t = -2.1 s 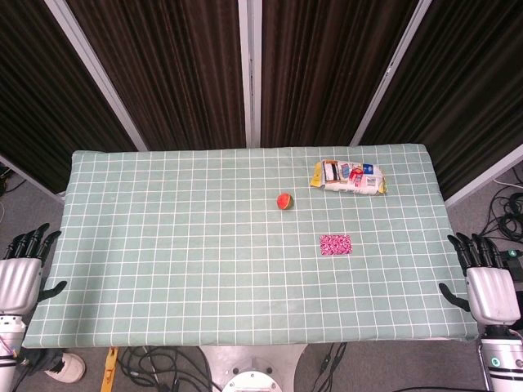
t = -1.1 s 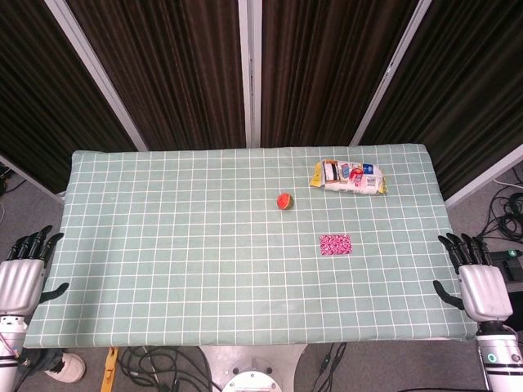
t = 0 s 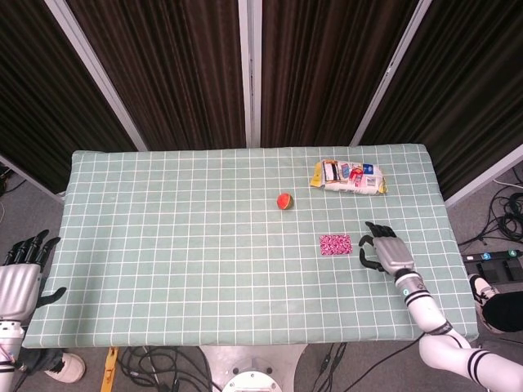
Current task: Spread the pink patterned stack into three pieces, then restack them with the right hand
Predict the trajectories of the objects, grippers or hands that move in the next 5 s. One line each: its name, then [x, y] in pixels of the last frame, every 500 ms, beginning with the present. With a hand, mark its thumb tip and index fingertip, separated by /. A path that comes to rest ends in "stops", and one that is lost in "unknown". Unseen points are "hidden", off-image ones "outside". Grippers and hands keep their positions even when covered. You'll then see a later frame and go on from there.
pink patterned card: [335, 244] [335, 244] [332, 245] [321, 246] [311, 247] [311, 247] [311, 247] [311, 247] [309, 247] [302, 247] [297, 247]
pink patterned card: [335, 244] [335, 244] [334, 245] [334, 245] [334, 245] [334, 245] [334, 245] [334, 245] [332, 245] [324, 246] [320, 246]
right robot hand: [362, 249]/[360, 245] [354, 247]/[353, 243] [342, 247]/[341, 242] [323, 251]/[322, 245] [312, 255]/[310, 248] [341, 249]/[340, 243] [342, 250]/[341, 246] [338, 249]/[337, 244] [337, 249]/[336, 244] [326, 251]/[326, 245] [317, 250]/[317, 245]

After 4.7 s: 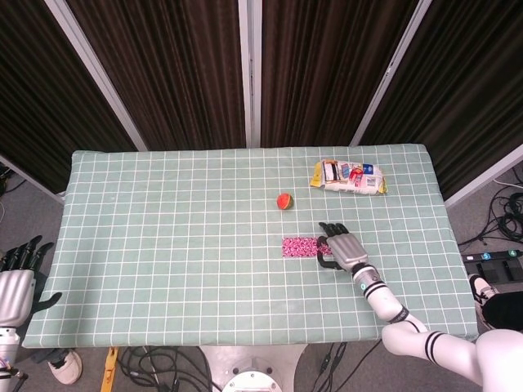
pink patterned card: [297, 247] [296, 247] [290, 247] [279, 246] [275, 246] stops
pink patterned card: [320, 246] [319, 246] [314, 246] [310, 247] stops
pink patterned card: [334, 245] [334, 245] [334, 245] [334, 245] [334, 245] [334, 245] [334, 245] [334, 245] [334, 244] [335, 245] [351, 236]
right robot hand: [319, 251]/[319, 245] [316, 250]/[316, 245] [307, 252]/[307, 246] [295, 253]/[294, 247] [311, 256]/[309, 241] [334, 258]/[331, 235] [335, 257]/[332, 235] [334, 255]/[332, 235] [333, 255]/[329, 231] [335, 255]/[332, 234] [351, 247]/[346, 226]

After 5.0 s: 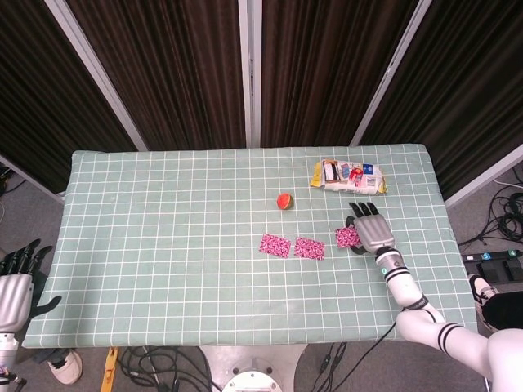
pink patterned card: [351, 236] [322, 243] [285, 250] [276, 247] stops
right robot hand: [351, 247]/[346, 226] [320, 254]/[316, 232] [284, 260]/[284, 238] [272, 256]/[275, 236] [271, 256]/[275, 235] [270, 254]/[274, 234] [274, 254]/[279, 232] [298, 258]/[301, 234] [305, 259]/[308, 237] stops

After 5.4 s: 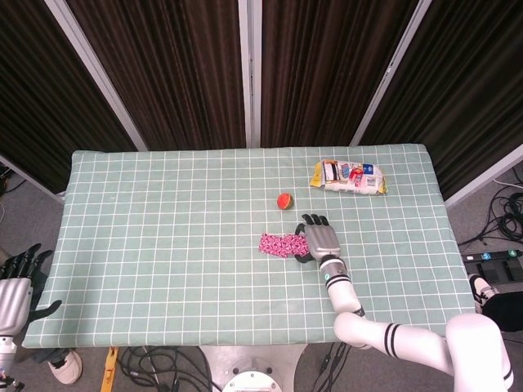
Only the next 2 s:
pink patterned card: [297, 245] [276, 246] stops
right robot hand: [296, 256]/[297, 234] [272, 257]/[275, 236] [271, 255]/[275, 234] [269, 255]/[273, 233] [306, 241]/[307, 214]

